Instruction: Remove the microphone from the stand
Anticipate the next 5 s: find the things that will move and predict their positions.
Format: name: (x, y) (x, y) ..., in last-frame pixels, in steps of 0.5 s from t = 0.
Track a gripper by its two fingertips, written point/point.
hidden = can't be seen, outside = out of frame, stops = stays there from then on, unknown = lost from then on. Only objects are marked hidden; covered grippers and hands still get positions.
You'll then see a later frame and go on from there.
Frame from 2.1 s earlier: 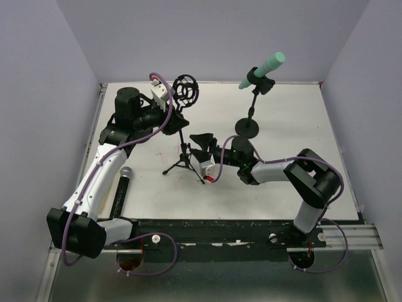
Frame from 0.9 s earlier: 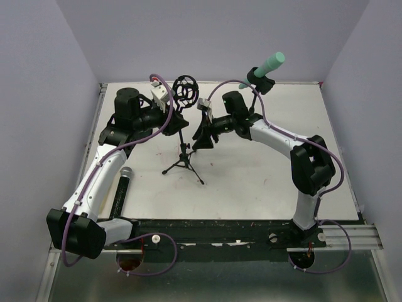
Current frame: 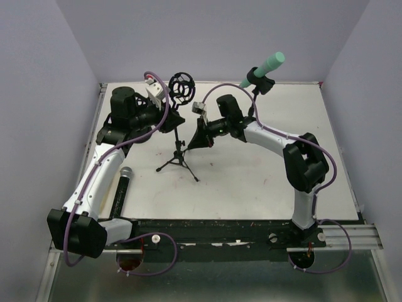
robot's left gripper: (180, 114)/(186, 119) (179, 112)/(184, 117) (180, 115)/(185, 120) (180, 115)/(185, 121) (177, 113)/(183, 118) (175, 109)/(180, 112) stops
robot's right gripper: (188, 148)/(188, 148) (183, 141)/(183, 132) (183, 143)/(182, 134) (185, 147)/(185, 142) (185, 147)/(185, 144) (184, 146)/(184, 139) (198, 116)/(206, 93) (194, 141)/(197, 130) (182, 147)/(185, 137) (190, 158)/(196, 150) (182, 143)/(187, 133)

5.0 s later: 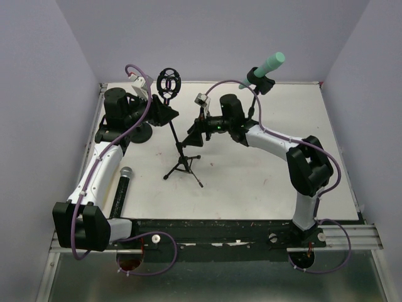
black tripod stand with shock mount: (175, 125) (175, 125) (174, 125) (173, 124) (173, 124) (173, 124) (173, 124) (174, 122) (176, 115) (179, 75) (175, 90)
robot's left gripper: (173, 109)/(178, 112) (173, 109)/(178, 112) (172, 109)/(178, 112) (171, 109)/(177, 111) (171, 109)/(177, 111) (171, 109)/(177, 111) (171, 109)/(177, 111) (171, 109)/(177, 111) (175, 96)/(181, 99) (181, 62)/(187, 67) (172, 74)/(188, 85)
robot's right gripper: (182, 143)/(187, 133) (188, 153)/(193, 144) (183, 143)/(188, 132) (188, 152)/(195, 141) (183, 142)/(188, 130) (190, 150)/(198, 138) (182, 139)/(187, 128) (189, 159)/(196, 147) (197, 155)/(204, 140) (206, 147)/(214, 129) (208, 147)/(215, 128)

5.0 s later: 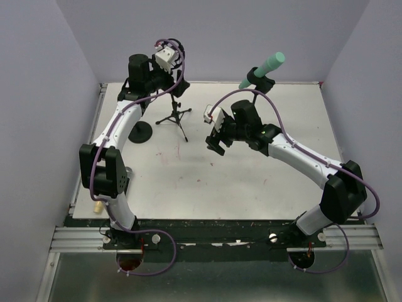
black tripod stand with shock mount: (175, 89) (177, 100) stops
green microphone: (263, 70) (263, 70) (263, 70) (263, 70) (260, 69) (258, 70) (253, 83) (244, 97) (241, 103) (229, 109) (216, 111)
tall black round-base stand: (253, 104) (253, 104) (253, 104) (253, 104) (252, 104) (252, 104) (248, 123) (243, 140) (241, 144) (234, 149) (225, 149)
robot's left gripper: (173, 73)/(188, 83) (158, 87)/(176, 98) (178, 102)/(191, 118) (209, 105)/(214, 127) (209, 108)/(214, 129) (209, 106)/(215, 128) (220, 97)/(225, 118) (241, 84)/(247, 104) (250, 96)/(251, 107) (236, 103)/(237, 111) (221, 105)/(222, 113)
robot's right gripper: (207, 147)/(215, 128) (216, 145)/(225, 127) (264, 122)/(283, 117) (264, 98)/(282, 90) (258, 91)/(269, 83) (258, 91)/(266, 83) (257, 99)/(263, 92) (249, 117)/(254, 109) (248, 122)/(252, 113) (232, 127)/(237, 111) (231, 127)/(235, 109)

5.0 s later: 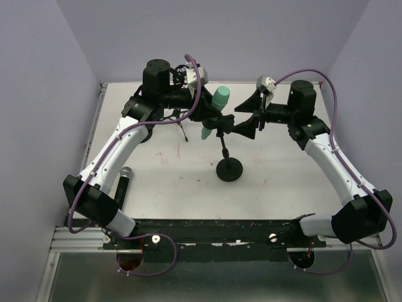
green microphone: (215, 111) (216, 111) (217, 110) (217, 110) (217, 110) (217, 101) (216, 82) (168, 73) hidden hidden hidden
robot's left gripper: (221, 105)/(222, 113) (221, 105)/(223, 113) (228, 103)/(230, 118) (232, 107)/(233, 116) (232, 106)/(233, 116) (232, 107)/(233, 116) (234, 80)/(235, 92) (182, 64)/(187, 77) (109, 146)/(120, 149) (83, 162)/(94, 162) (96, 169)/(105, 169)
robot's right gripper: (231, 127)/(235, 109) (226, 130)/(229, 112) (224, 129)/(226, 117) (224, 132)/(227, 116) (225, 130)/(226, 118) (224, 127)/(226, 118) (225, 126)/(227, 119) (227, 126)/(233, 108) (234, 117)/(245, 98) (231, 111)/(241, 93) (229, 110)/(239, 92)

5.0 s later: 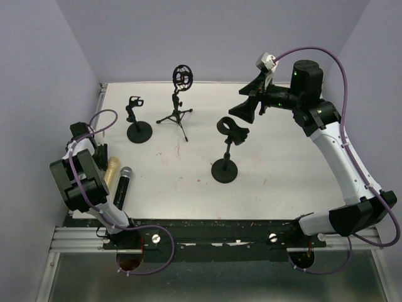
tall black round-base stand: (228, 150) (228, 150) (228, 150) (228, 150) (228, 150) (229, 149) (230, 146) (225, 139) (216, 137) (210, 141) (212, 140)
robot's left gripper: (95, 169)/(105, 169) (95, 169)/(106, 168) (97, 169)/(109, 168) (92, 129)/(106, 129) (163, 120)/(173, 129) (203, 134)/(209, 147) (227, 148)/(229, 158) (231, 152)/(231, 152) (205, 143)/(206, 144) (205, 141)/(208, 148) (205, 141)/(207, 143)
robot's right gripper: (229, 110)/(239, 92) (229, 111)/(238, 93) (229, 111)/(238, 94) (244, 103)/(258, 91) (232, 122)/(238, 105) (226, 127)/(232, 116) (231, 127)/(237, 118) (232, 123)/(239, 115) (226, 115)/(234, 113) (227, 129)/(230, 121) (226, 120)/(232, 116)

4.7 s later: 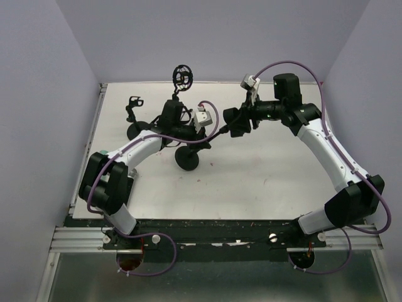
tall black round-base stand: (212, 138) (212, 141) (213, 144) (212, 144) (210, 139) (209, 142) (210, 146) (209, 144) (213, 147) (216, 144) (219, 140)
robot's left gripper: (210, 144)/(211, 145) (205, 142)/(207, 144) (199, 135)/(208, 149) (208, 151)/(208, 159) (203, 145)/(203, 145) (197, 140)/(206, 151) (206, 151)/(206, 160) (203, 152)/(203, 153) (202, 148)/(210, 158) (210, 159)/(211, 165) (210, 151)/(210, 151)
robot's right gripper: (228, 127)/(231, 119) (227, 118)/(233, 116) (229, 126)/(233, 121) (229, 128)/(232, 122) (228, 115)/(233, 115) (229, 120)/(235, 120) (230, 128)/(234, 123) (230, 122)/(236, 122) (230, 125)/(235, 122) (232, 130)/(234, 124) (233, 116)/(239, 114)

